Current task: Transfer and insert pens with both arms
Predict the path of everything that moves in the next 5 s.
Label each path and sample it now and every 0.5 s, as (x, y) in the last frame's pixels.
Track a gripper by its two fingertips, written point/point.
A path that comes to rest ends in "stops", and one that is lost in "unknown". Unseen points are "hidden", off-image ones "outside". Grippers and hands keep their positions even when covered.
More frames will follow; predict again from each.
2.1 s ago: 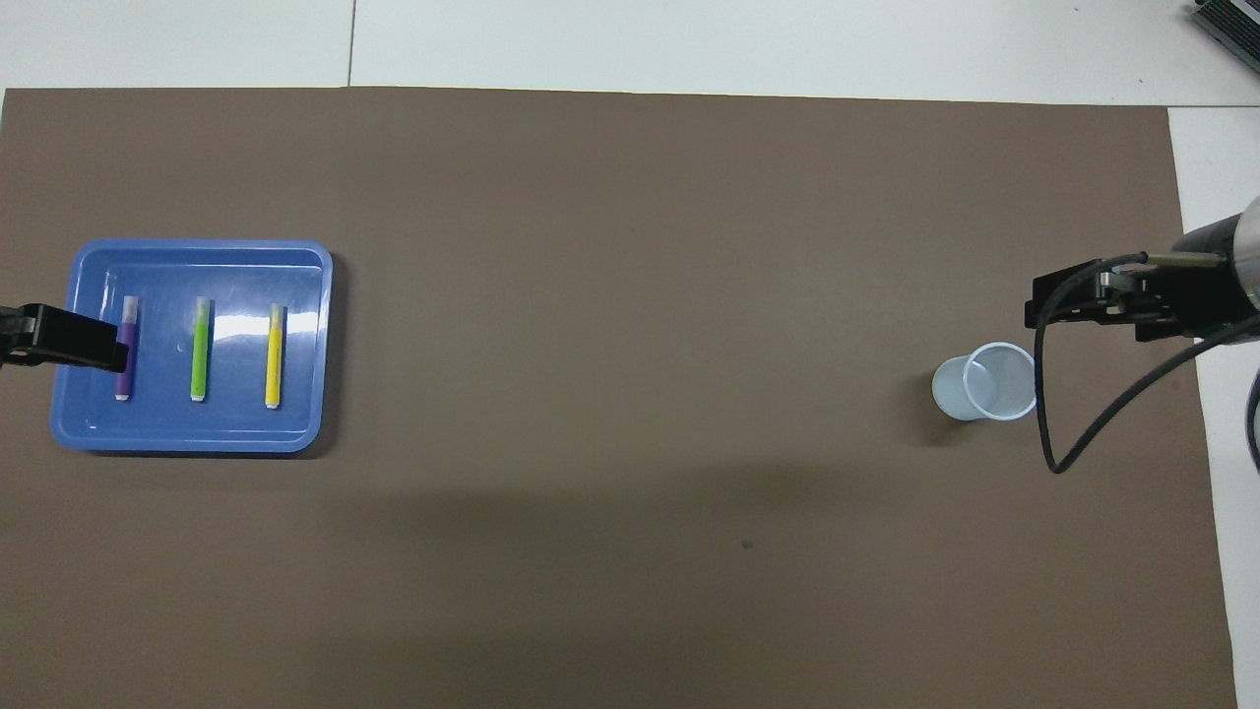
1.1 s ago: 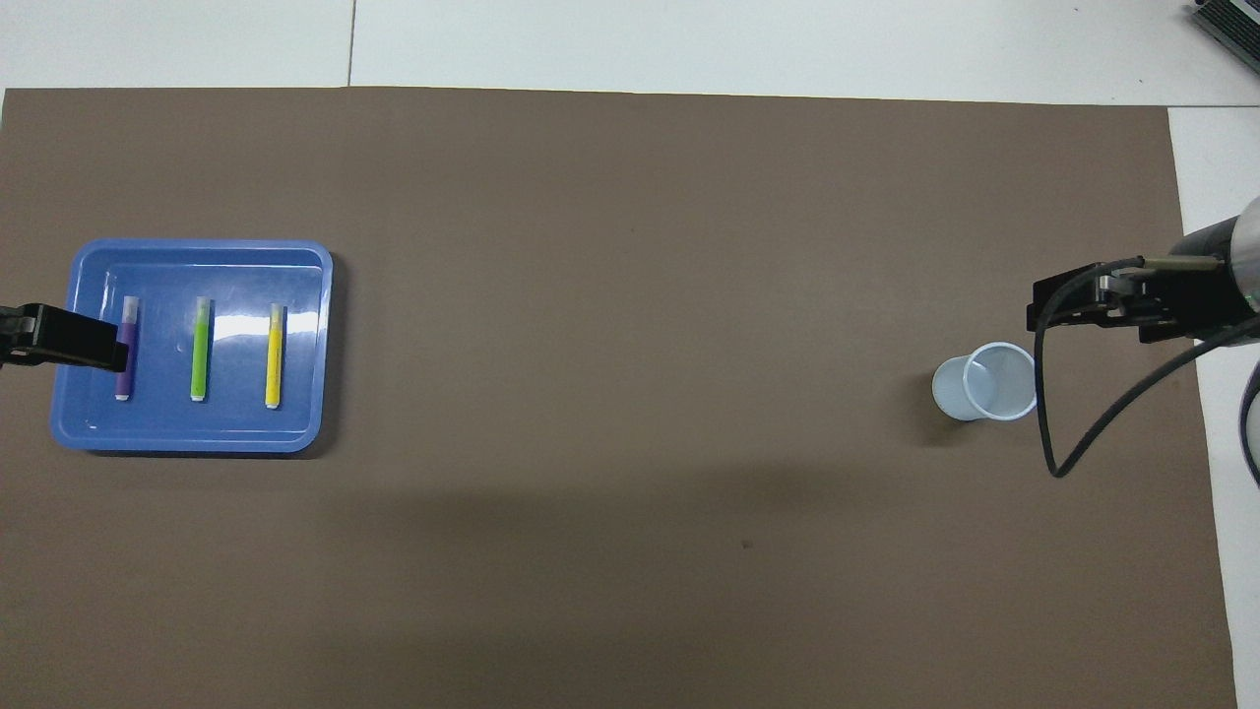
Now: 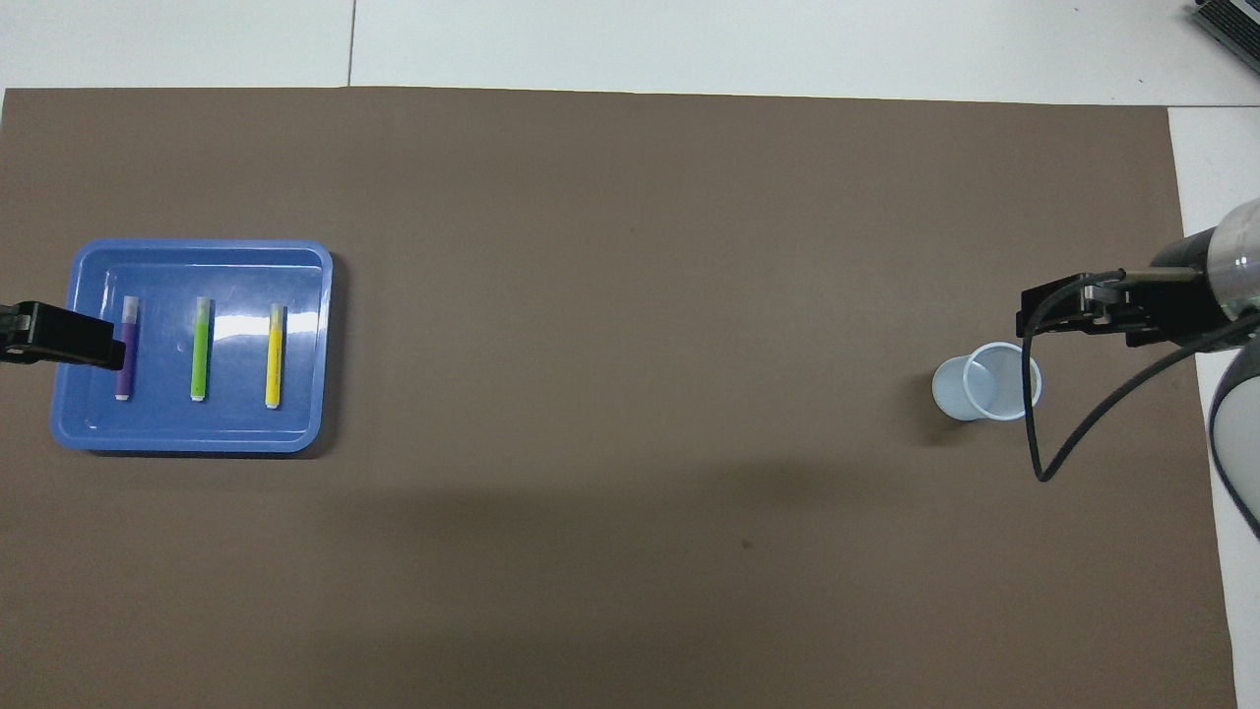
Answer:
robot's left gripper: (110, 355)/outside (124, 345)/(14, 347) (159, 332)/(56, 333) (189, 319)/(95, 321) (203, 299)/(117, 303) (224, 291)/(146, 296) (255, 289)/(183, 293) (271, 293)/(207, 296) (284, 306)/(221, 309) (311, 303)/(254, 305) (310, 304)/(256, 305)
robot's right gripper: (1122, 338)/(1022, 329) (1098, 357)/(1001, 348) (1016, 383)/(931, 373) (975, 397)/(890, 394) (983, 401)/(899, 396) (987, 398)/(903, 399) (996, 392)/(913, 399) stops

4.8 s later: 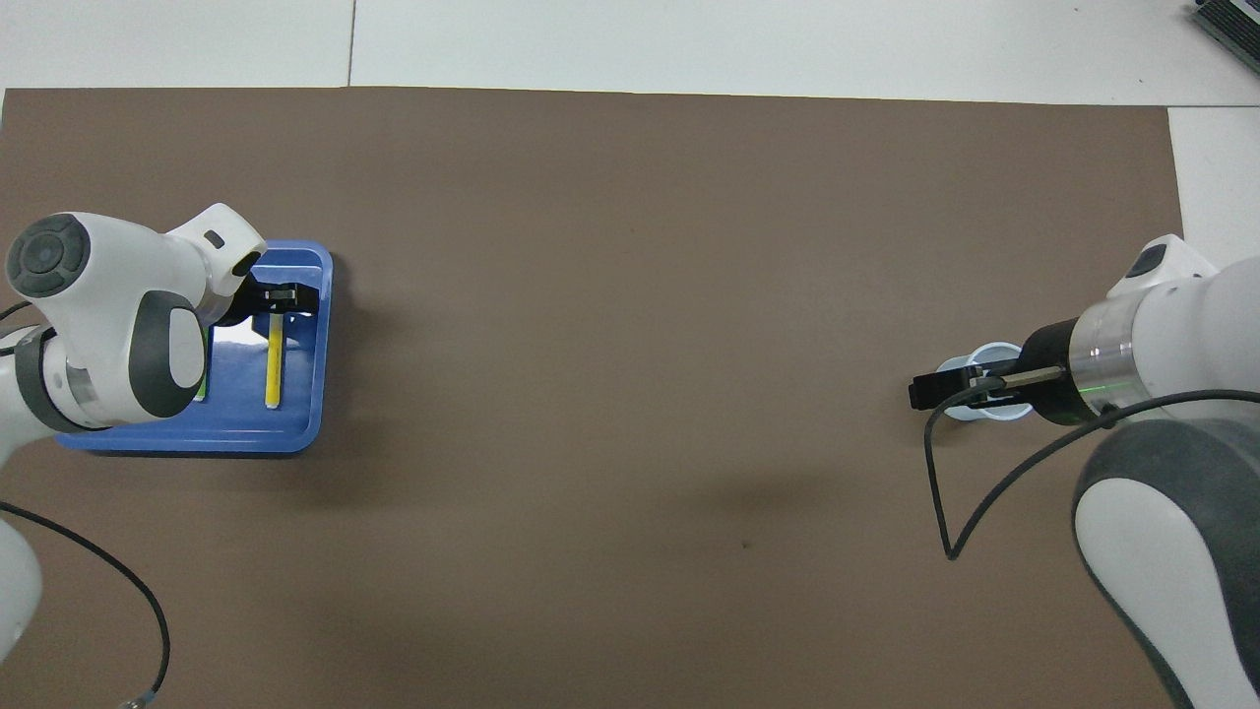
yellow pen: (274, 356) (274, 356) (274, 356) (267, 358) (265, 360) (265, 353) (279, 330) (300, 300) (346, 271) (377, 262) (422, 293)
robot's left gripper: (310, 303)/(256, 305) (303, 308)/(249, 308) (286, 307)/(258, 306) (275, 306)/(263, 306) (276, 307)/(264, 307) (269, 306)/(258, 307) (273, 280)/(262, 285) (287, 243)/(280, 253) (302, 230)/(298, 243) (350, 246)/(349, 260) (386, 279)/(385, 293)
robot's right gripper: (996, 392)/(913, 399) (994, 392)/(912, 400) (994, 392)/(911, 400) (994, 392)/(911, 400) (994, 392)/(911, 400) (994, 392)/(911, 400) (994, 391)/(911, 399) (992, 390)/(910, 398) (942, 396)/(863, 387) (874, 371)/(808, 334) (739, 349)/(679, 301)

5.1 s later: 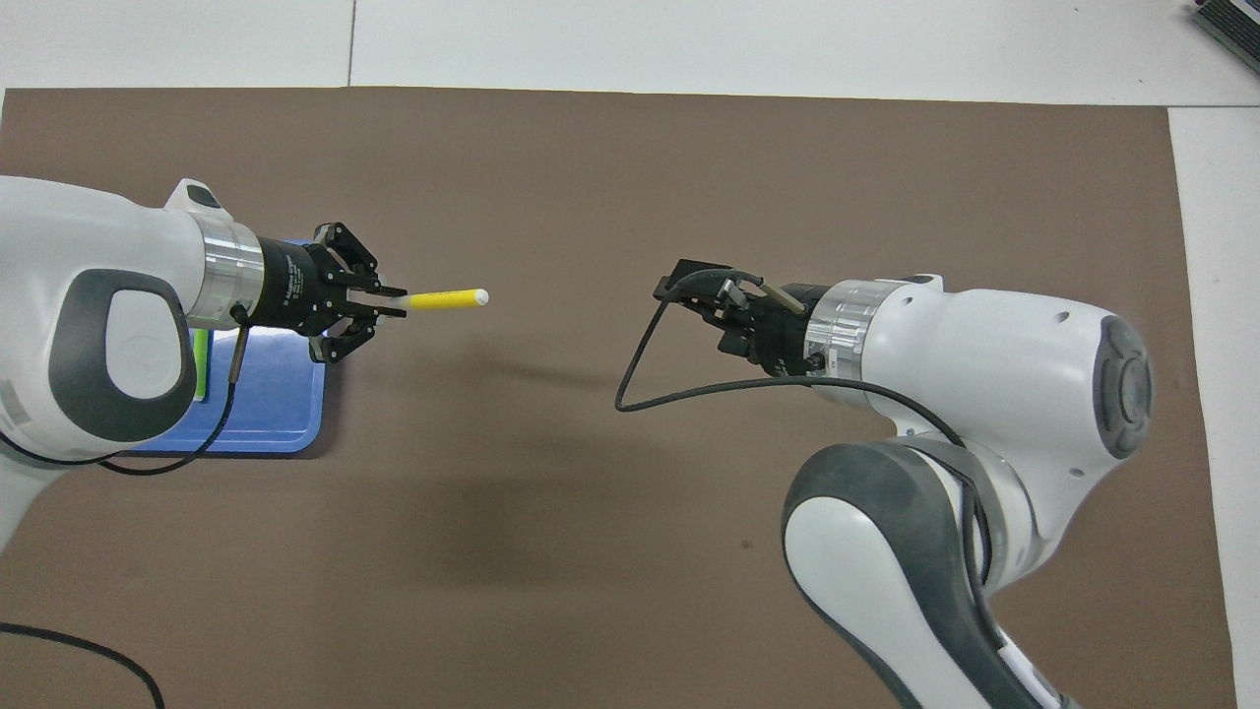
yellow pen: (433, 301) (471, 333) (548, 345) (568, 345) (570, 348) (569, 349) (569, 350) (570, 351) (577, 349) (622, 361) (743, 391)
robot's left gripper: (396, 291)/(396, 306) (455, 336)/(456, 350) (496, 341)/(498, 356) (531, 345)/(534, 361) (532, 345)/(536, 360) (530, 344)/(534, 360) (531, 347)/(534, 363) (532, 348)/(536, 364) (531, 342)/(537, 371) (516, 316)/(536, 397) (517, 355)/(507, 432)
robot's right gripper: (720, 339)/(663, 290) (661, 324)/(609, 271) (653, 328)/(598, 275) (640, 356)/(581, 306) (630, 366)/(575, 321) (623, 356)/(584, 325) (615, 348)/(591, 330) (609, 344)/(596, 335) (611, 343)/(599, 334) (636, 360)/(622, 354) (766, 376)/(751, 379)

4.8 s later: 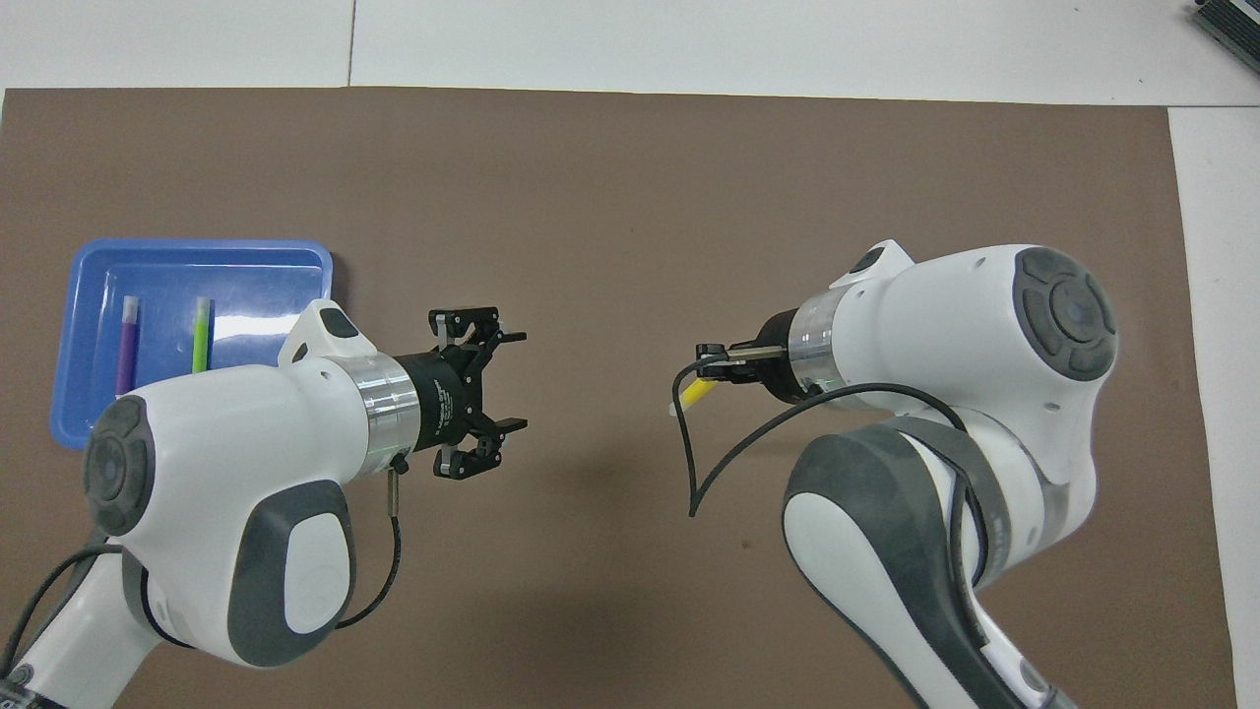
yellow pen: (705, 386) (818, 400) (939, 400) hidden hidden hidden (982, 380) hidden hidden hidden hidden
robot's left gripper: (515, 328)/(522, 410) (482, 401)/(443, 454) (379, 413)/(325, 437) (293, 419)/(235, 425) (250, 406)/(197, 407) (222, 368)/(169, 370) (196, 340)/(143, 342) (195, 330)/(144, 330) (199, 322)/(149, 322) (211, 318)/(161, 318) (224, 322)/(174, 317)
robot's right gripper: (716, 371)/(701, 370) (870, 380)/(854, 386) (1005, 356)/(992, 367) (1002, 347)/(990, 358) (1020, 353)/(1008, 364) (1044, 343)/(1000, 385) (1094, 313)/(1027, 376) (1032, 349)/(956, 392) (954, 382)/(869, 389) (912, 399)/(832, 377) (823, 394)/(753, 348)

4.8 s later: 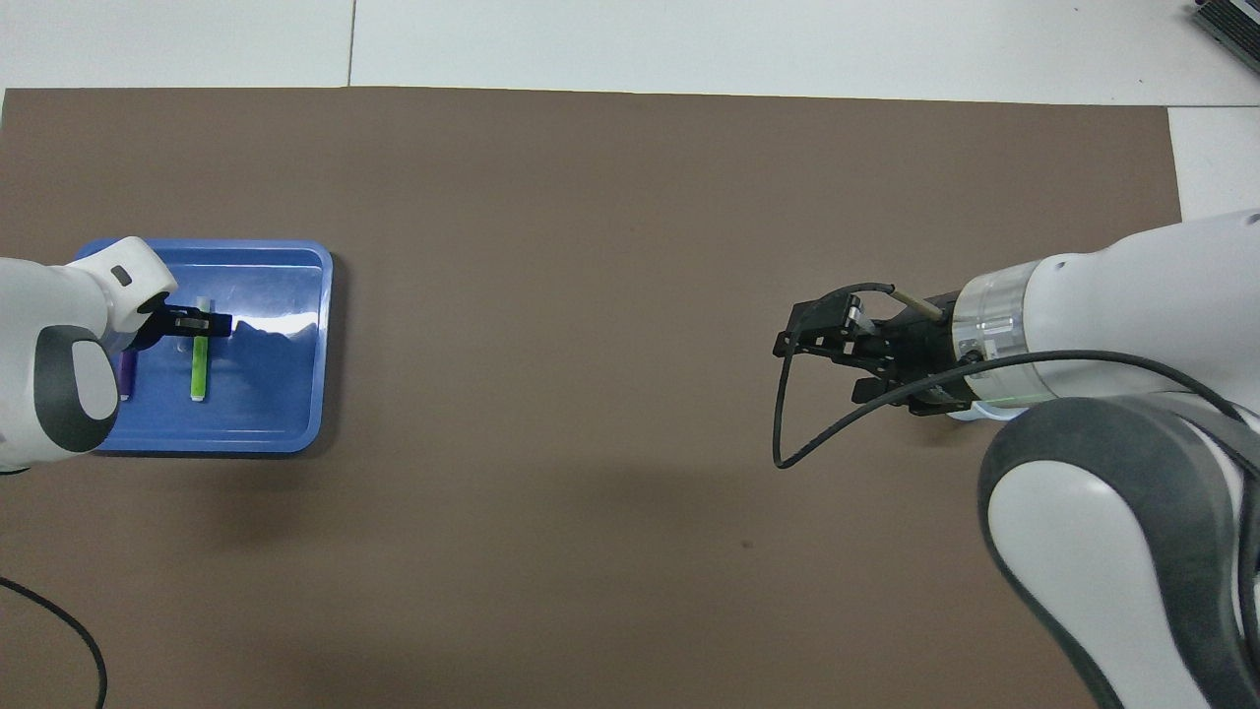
green pen: (201, 349) (201, 349) (200, 349) (196, 351) (190, 348) (192, 337) (212, 322) (224, 305) (285, 298) (386, 332) (449, 333)
robot's left gripper: (222, 320)/(172, 315) (218, 324)/(175, 320) (209, 322)/(191, 320) (206, 321)/(194, 320) (197, 320)/(185, 319) (197, 308)/(185, 310) (208, 290)/(199, 298) (224, 273)/(220, 286) (274, 283)/(272, 297) (362, 315)/(361, 330) (421, 324)/(425, 339)
robot's right gripper: (855, 392)/(784, 350) (786, 397)/(718, 349) (789, 396)/(722, 347) (789, 396)/(722, 347) (790, 396)/(722, 347) (789, 397)/(723, 346) (789, 398)/(723, 346) (789, 398)/(723, 346) (789, 398)/(723, 346) (769, 381)/(709, 324) (707, 366)/(644, 313)

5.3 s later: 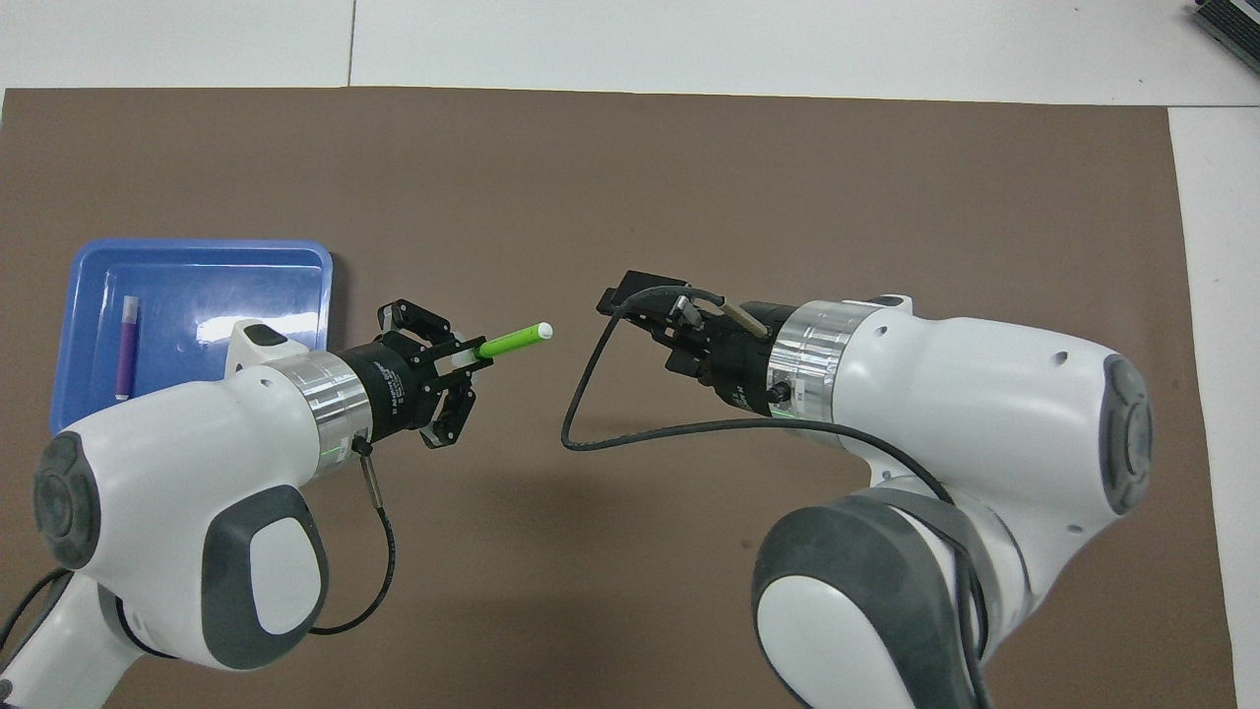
green pen: (502, 345) (555, 380) (569, 398) stops
robot's left gripper: (476, 340)/(481, 355) (525, 370)/(530, 386) (542, 388)/(547, 403) stops
robot's right gripper: (669, 357)/(609, 304) (638, 350)/(582, 296) (614, 361)/(558, 306) (605, 405)/(543, 354) (628, 435)/(557, 397) (649, 428)/(582, 392) (648, 421)/(589, 388) (638, 414)/(592, 389) (631, 408)/(593, 386) (621, 403)/(597, 389) (614, 399)/(598, 390)

